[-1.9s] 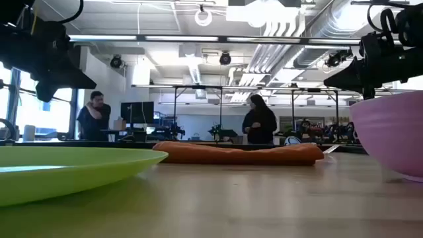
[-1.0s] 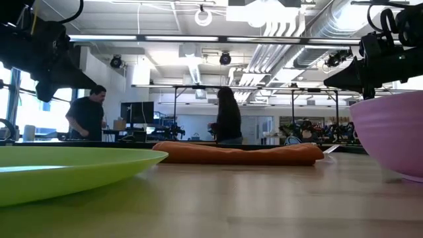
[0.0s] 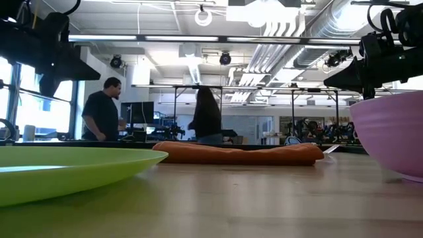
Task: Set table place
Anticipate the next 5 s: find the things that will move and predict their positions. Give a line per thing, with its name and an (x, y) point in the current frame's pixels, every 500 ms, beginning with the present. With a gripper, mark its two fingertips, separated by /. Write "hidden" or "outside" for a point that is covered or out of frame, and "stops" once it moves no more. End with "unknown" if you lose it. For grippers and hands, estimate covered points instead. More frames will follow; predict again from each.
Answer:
green plate: (63, 173) (63, 173) (63, 173) (63, 173) (63, 173) (63, 173) (63, 173) (88, 175) (151, 180) (213, 184) (247, 186)
robot's left gripper: (100, 77)/(100, 77) (103, 69)/(103, 69) (103, 67)/(103, 67) (109, 71)/(109, 71) (82, 95)/(82, 95) outside outside outside outside (80, 164)/(80, 164) (114, 159)/(114, 159)
robot's right gripper: (317, 88)/(317, 88) (317, 88)/(317, 88) (317, 82)/(317, 82) (317, 24)/(317, 24) (279, 32)/(279, 32) (269, 17)/(269, 17) (268, 14)/(268, 14) (268, 13)/(268, 13) (269, 15)/(269, 15) (270, 13)/(270, 13) (278, 14)/(278, 14)

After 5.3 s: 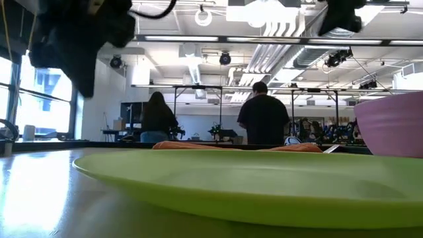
pink bowl: (397, 134) (397, 134) (397, 134) (397, 134) (389, 100) (373, 52) (291, 33) (258, 48) (248, 74) (256, 87) (259, 93)
robot's left gripper: (104, 101)/(104, 101) (134, 42)/(134, 42) (140, 46)/(145, 43) stops
robot's right gripper: (310, 42)/(310, 42) (372, 46)/(372, 46) (385, 68)/(388, 72) (407, 100)/(411, 103) outside (371, 76)/(371, 76) (280, 47)/(280, 47) (259, 103)/(259, 103) (268, 119)/(268, 119) (279, 137)/(279, 137) (272, 123)/(273, 125)

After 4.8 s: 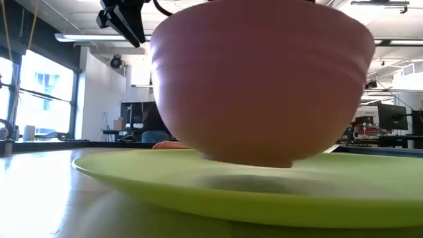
pink bowl: (260, 81) (257, 107) stops
fork with red handle: (317, 153) hidden hidden hidden hidden hidden hidden hidden hidden hidden (254, 43)
robot's left gripper: (138, 47)/(143, 43) (138, 47)/(143, 43) (138, 46)/(143, 43) (139, 46)/(145, 42) (139, 46)/(144, 43) (138, 47)/(144, 43) (137, 47)/(144, 43) (137, 47)/(144, 43) (156, 37)/(162, 31) (203, 33)/(206, 23) (219, 36)/(220, 24)
robot's right gripper: (276, 131)/(276, 131) (287, 123)/(290, 127) (269, 52)/(274, 58) (280, 72)/(282, 71) (292, 124)/(291, 123) (300, 136)/(299, 135) (302, 150)/(299, 149) (305, 160)/(304, 160) (289, 121)/(289, 121) (267, 57)/(267, 57) (266, 62)/(266, 62)

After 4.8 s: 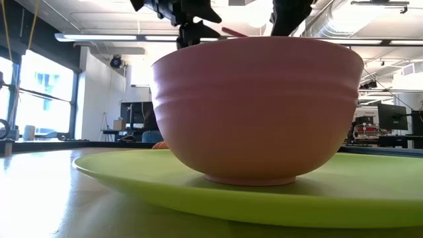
fork with red handle: (259, 43) (246, 42) (249, 43) (255, 45) (259, 46) hidden (235, 46) (232, 44) (232, 35) (231, 30) (230, 38)
robot's left gripper: (219, 37)/(220, 25) (222, 38)/(223, 26) (230, 41)/(230, 28) (230, 36)/(231, 23) (208, 55)/(210, 42) (218, 34)/(220, 20) (210, 40)/(212, 26) (217, 38)/(219, 24) (210, 41)/(212, 27) (215, 46)/(218, 32) (219, 46)/(220, 44)
robot's right gripper: (267, 57)/(266, 57) (253, 60)/(253, 60) (251, 58)/(251, 58) (255, 59)/(255, 59) (283, 69)/(283, 69) (269, 67)/(269, 67) (239, 61)/(239, 61) (242, 61)/(242, 61) (245, 43)/(245, 43) (237, 40)/(237, 40) (242, 41)/(241, 41)

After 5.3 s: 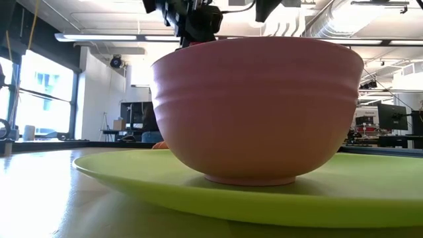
fork with red handle: (228, 48) (187, 31) (145, 13) (88, 41) (54, 106) (47, 145) (50, 155) (45, 160) (46, 162) (46, 164) (46, 166)
robot's left gripper: (218, 52)/(218, 51) (221, 45)/(221, 44) outside (120, 37)/(121, 35) (73, 111)/(76, 108) (56, 175)/(59, 172) (51, 195)/(81, 174) outside outside/(10, 121) (52, 120)/(53, 120) (62, 145)/(62, 145)
robot's right gripper: (258, 34)/(254, 33) outside outside outside outside outside outside outside outside outside outside

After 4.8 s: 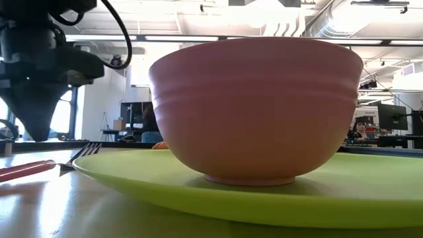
pink bowl: (257, 108) (257, 108) (257, 108) (257, 108) (257, 108) (257, 108) (257, 108) (257, 108) (261, 108) (279, 107) (298, 105)
robot's left gripper: (53, 140)/(53, 140) (73, 156)/(73, 156) (89, 161)/(89, 161) (85, 158)/(85, 158) (62, 134)/(62, 134) (103, 62)/(103, 62) (96, 50)/(96, 50) (95, 52)/(95, 52) (95, 52)/(95, 52) (97, 51)/(97, 51) (98, 49)/(98, 49)
robot's right gripper: outside outside outside outside outside (251, 23)/(251, 24) (227, 67)/(227, 67) (274, 97)/(274, 97) (312, 101)/(312, 101) (363, 70)/(363, 70) (236, 48)/(236, 48)

